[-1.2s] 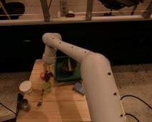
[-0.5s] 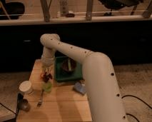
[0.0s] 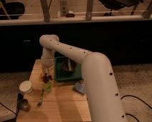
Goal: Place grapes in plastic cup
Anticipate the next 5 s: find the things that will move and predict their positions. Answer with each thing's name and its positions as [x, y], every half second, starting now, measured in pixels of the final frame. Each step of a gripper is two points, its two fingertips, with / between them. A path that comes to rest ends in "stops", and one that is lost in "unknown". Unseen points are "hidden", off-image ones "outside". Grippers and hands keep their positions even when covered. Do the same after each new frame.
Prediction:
dark purple grapes: [47, 78] [47, 78] [47, 79] [48, 78] [50, 78] stops
robot's right gripper: [46, 77]/[45, 77] [47, 78]/[46, 78] [49, 79]/[43, 78] [54, 80]/[39, 76] [55, 80]/[39, 76] [56, 80]/[40, 75] [57, 79]/[41, 75] stops

